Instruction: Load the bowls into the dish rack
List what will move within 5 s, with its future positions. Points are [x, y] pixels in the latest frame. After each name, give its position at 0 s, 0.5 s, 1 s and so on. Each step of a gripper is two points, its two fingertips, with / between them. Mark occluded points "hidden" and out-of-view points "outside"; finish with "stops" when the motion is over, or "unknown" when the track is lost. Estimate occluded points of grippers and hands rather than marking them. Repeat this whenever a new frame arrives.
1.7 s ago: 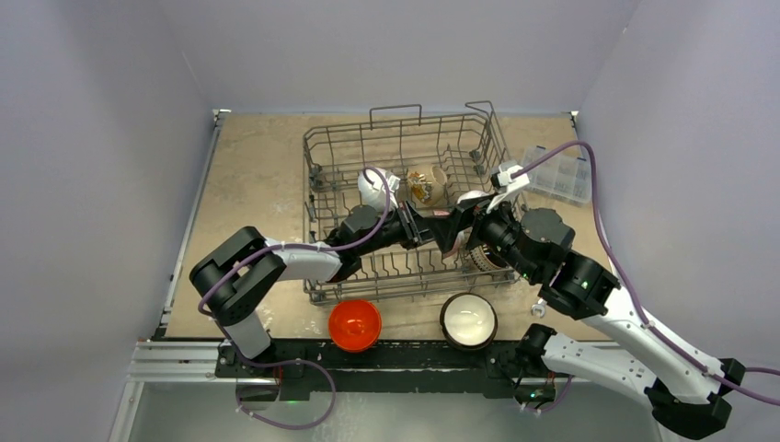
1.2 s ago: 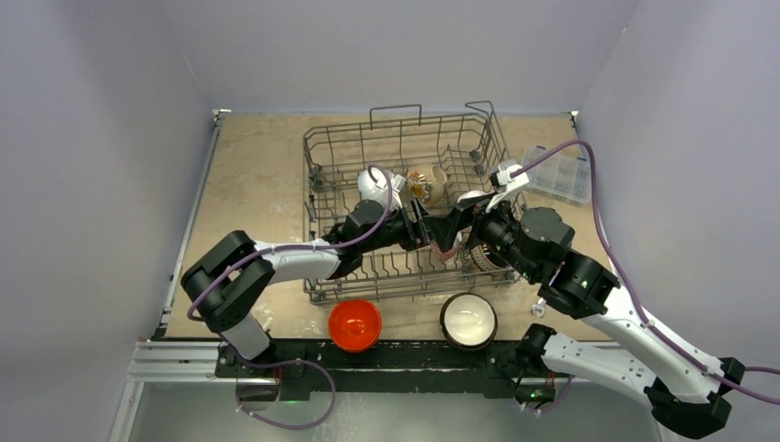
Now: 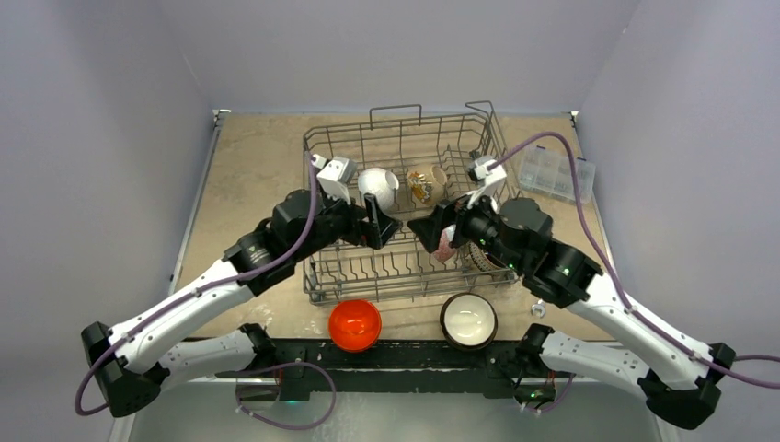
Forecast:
orange bowl: [355, 325] [355, 325] [355, 325] [355, 325] [355, 325] [356, 323] [360, 320] [370, 315] [391, 274] [407, 222] [415, 220]
robot's left gripper: [371, 211]/[402, 222] [391, 241]/[404, 276] [409, 294]/[412, 337] [396, 330]/[403, 365] [381, 327]/[391, 347] [373, 336]/[378, 344] [375, 339]/[376, 341] [385, 335]/[386, 337] [412, 326]/[413, 328] [426, 235]/[427, 237] [424, 215]/[425, 215]
robot's right gripper: [409, 221]/[441, 204] [408, 204]/[433, 197] [413, 206]/[434, 200] [414, 207]/[436, 200] [414, 210]/[437, 203] [414, 210]/[437, 203] [415, 210]/[437, 203] [415, 208]/[437, 201] [423, 192]/[447, 183] [435, 180]/[462, 171] [439, 182]/[469, 176]

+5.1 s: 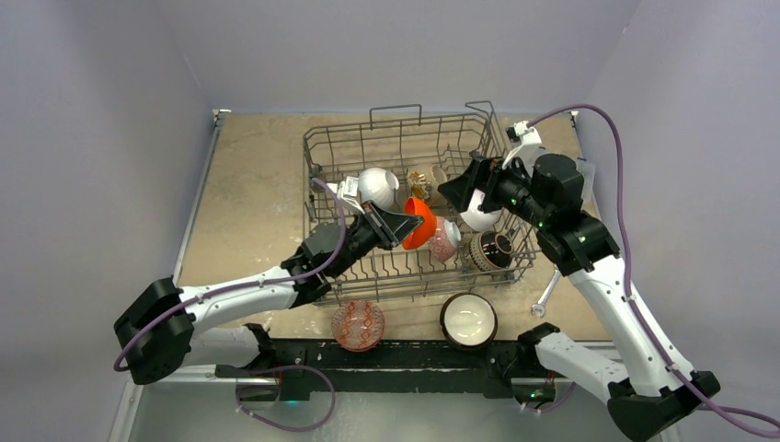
orange bowl: [418, 223] [420, 232] [412, 232] [418, 233] [417, 229] [414, 228] [413, 235] [414, 235] [412, 236] stops
robot's left gripper: [421, 216]/[422, 216] [417, 221]/[417, 220] [406, 221]/[406, 221] [411, 221]/[411, 221] [411, 219]/[411, 219] [404, 214]/[404, 213] [405, 221]/[405, 220] [407, 218]/[407, 218] [402, 219]/[402, 218] [399, 219]/[399, 218] [394, 220]/[394, 219]
robot's right gripper: [441, 185]/[471, 180] [442, 188]/[473, 183] [442, 190]/[473, 184] [442, 190]/[473, 184] [442, 190]/[473, 184] [442, 190]/[474, 184] [442, 190]/[474, 183] [443, 190]/[475, 183] [431, 207]/[458, 199] [432, 222]/[451, 217] [423, 235]/[454, 226]

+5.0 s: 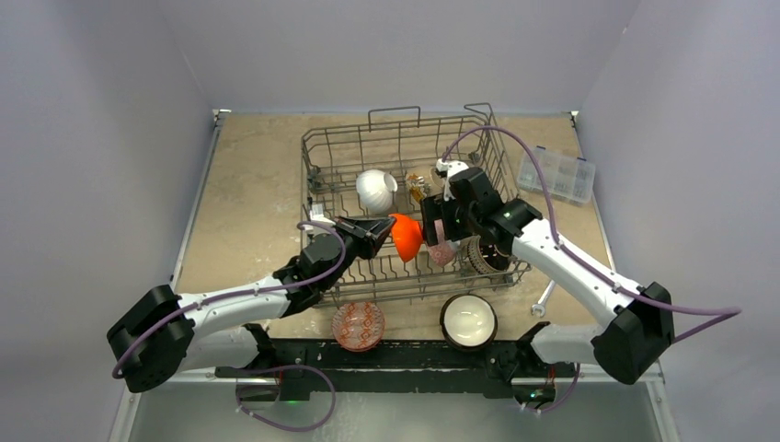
robot's left gripper: [394, 220]/[394, 219] [391, 226]/[391, 225] [400, 228]/[401, 227] [407, 222]/[408, 222] [416, 223]/[417, 222] [416, 224]/[416, 223] [411, 225]/[411, 224] [422, 224]/[422, 223] [410, 226]/[410, 225] [424, 224]/[424, 223] [416, 226]/[416, 225]
robot's right gripper: [423, 235]/[454, 226] [422, 236]/[452, 226] [430, 236]/[458, 227] [434, 237]/[462, 229] [434, 237]/[462, 228] [437, 221]/[468, 214] [434, 220]/[464, 212] [431, 219]/[461, 211] stops

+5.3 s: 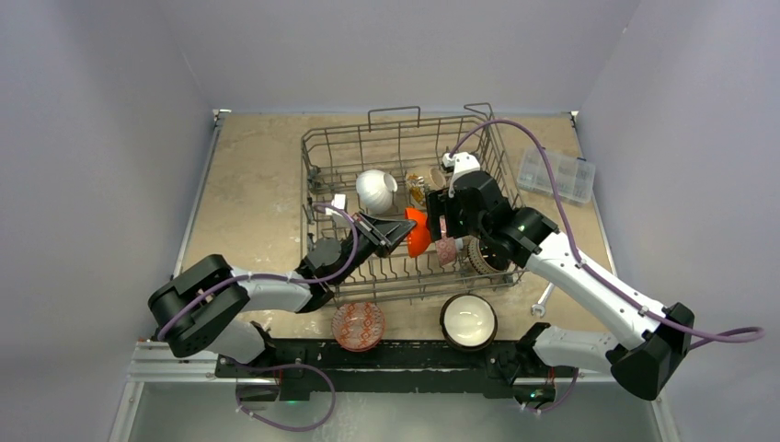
orange bowl: [418, 232] [417, 232] [414, 237] [412, 242] [410, 246] [417, 242] [424, 237] [428, 235] [424, 237] stops
red and white patterned bowl: [358, 325] [358, 325] [358, 327] [358, 330] [358, 332] [359, 337] [360, 342] stops
robot's left gripper: [416, 223]/[416, 223] [413, 223]/[413, 222] [406, 233]/[407, 231] [412, 237]/[412, 236] [419, 240]/[420, 240] [424, 236]/[425, 235] [426, 233]/[427, 233] [427, 233]/[427, 233] [422, 233]/[422, 232] stops

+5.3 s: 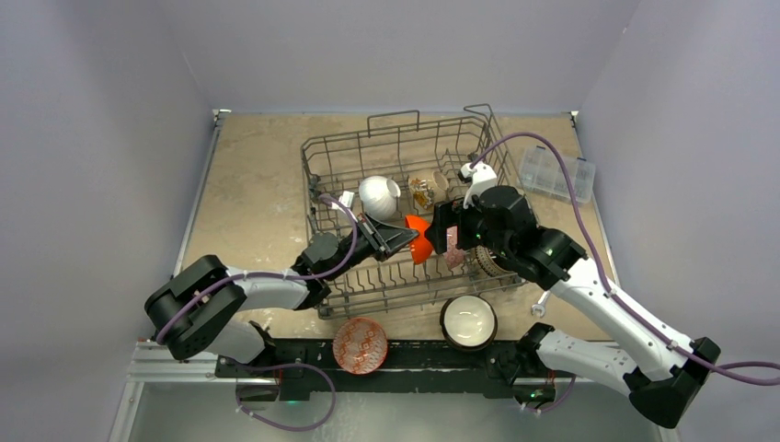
orange bowl: [419, 239] [417, 240] [414, 241] [409, 247] [407, 250] [406, 250] [407, 251] [407, 250] [404, 243] [403, 236] [405, 236]
robot's left gripper: [418, 233]/[418, 232] [412, 244]/[417, 237] [388, 236]/[406, 229] [362, 224]/[387, 220] [362, 228]/[389, 224] [318, 210]/[350, 203] [296, 220]/[329, 213] [311, 226]/[325, 223] [315, 213]/[316, 212] [286, 188]/[312, 175] [279, 186]/[310, 179]
robot's right gripper: [426, 232]/[459, 220] [422, 234]/[455, 221] [410, 231]/[438, 219] [408, 238]/[431, 228] [398, 247]/[422, 232] [395, 242]/[416, 230] [412, 233]/[427, 228] [422, 231]/[435, 228] [414, 235]/[431, 229] [397, 229]/[421, 219] [387, 229]/[405, 219]

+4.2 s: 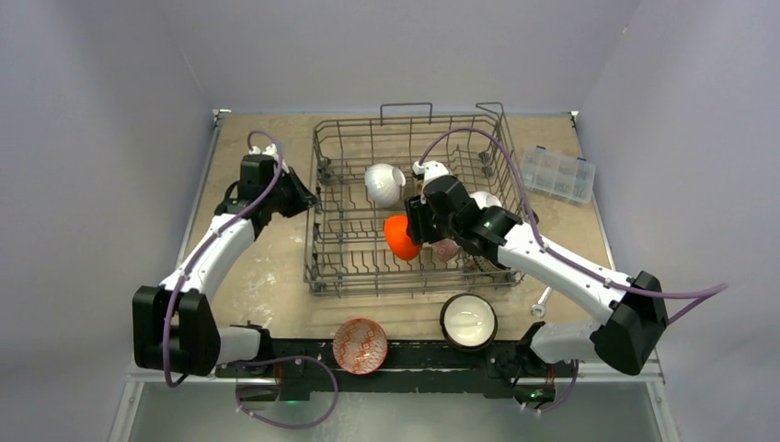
robot's left gripper: [315, 201]/[317, 200] [272, 176]/[303, 165] [302, 200]/[332, 199] [317, 215]/[345, 223] [330, 230]/[353, 243] [343, 243]/[357, 266] [393, 275]/[407, 302] [400, 350]/[423, 381] [362, 352]/[380, 365] [375, 352]/[386, 363] [382, 348]/[384, 350]
robot's right gripper: [408, 230]/[425, 224] [393, 226]/[417, 216] [371, 236]/[383, 227] [373, 238]/[386, 231] [375, 231]/[394, 221] [389, 217]/[405, 209] [400, 210]/[417, 206] [403, 211]/[420, 208] stops

